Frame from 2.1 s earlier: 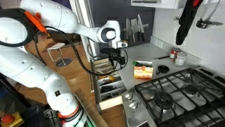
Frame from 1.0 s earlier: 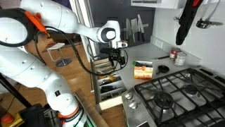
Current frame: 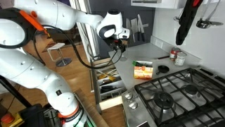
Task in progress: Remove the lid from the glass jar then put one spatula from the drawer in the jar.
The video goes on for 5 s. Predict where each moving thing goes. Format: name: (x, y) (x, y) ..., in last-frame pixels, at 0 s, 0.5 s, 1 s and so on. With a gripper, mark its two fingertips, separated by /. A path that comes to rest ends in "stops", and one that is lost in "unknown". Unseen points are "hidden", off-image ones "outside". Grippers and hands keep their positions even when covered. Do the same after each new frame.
gripper: (122, 53)/(117, 47) (121, 50)/(116, 43) (120, 44)/(118, 35) (122, 44)/(122, 35) (123, 46)/(123, 37) (122, 45)/(123, 37) (122, 44)/(123, 40) (122, 42)/(123, 38) (126, 37)/(126, 32) (132, 44)/(132, 40) (132, 53)/(131, 49)

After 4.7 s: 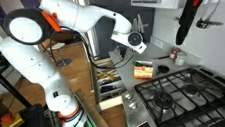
small green packet: (137, 64) (137, 64) hidden (135, 65) (133, 66) (130, 69) (128, 74) (126, 78) stops
gripper: (133, 47)/(133, 43) (131, 56)/(131, 52) (133, 61)/(134, 57) (133, 65)/(134, 59) (128, 65)/(130, 57) (115, 61)/(117, 54) (115, 62)/(117, 54) (104, 63)/(106, 56) (102, 65)/(104, 59) (101, 67)/(103, 61) (101, 72)/(103, 66)

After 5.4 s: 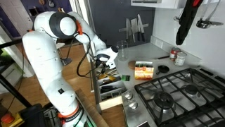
yellow spatula with wooden handle: (107, 75) (107, 75) (107, 75) (105, 73) (98, 69) (92, 65) (89, 61) (88, 57) (87, 46) (94, 39) (97, 39)
gripper: (101, 74)/(103, 67) (102, 74)/(104, 69) (102, 74)/(103, 72) (101, 72)/(102, 71) (94, 68)/(95, 67) (85, 64)/(85, 63) (80, 57)/(80, 56) (80, 56)/(81, 55) (78, 46)/(78, 45) (89, 40)/(88, 39) (89, 40)/(88, 39)

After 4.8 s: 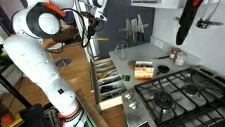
yellow spatula with wooden handle: (96, 39) (98, 38) (103, 38) (107, 41) (111, 36) (114, 37) (117, 37) (119, 39) (119, 40) (119, 42) (123, 49)
gripper: (89, 40)/(89, 39) (91, 39)/(90, 39) (96, 38)/(95, 38) (104, 43)/(102, 44) (108, 37)/(107, 37) (114, 37)/(112, 38) (117, 37)/(115, 38) (119, 38)/(117, 39) (120, 39)/(118, 40) (120, 41)/(119, 42) (122, 39)/(117, 42)

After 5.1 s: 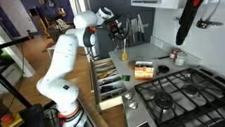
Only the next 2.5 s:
gripper: (123, 38)/(116, 42) (121, 34)/(112, 37) (114, 25)/(105, 27) (115, 18)/(106, 19) (113, 18)/(105, 19) (109, 27)/(101, 27)

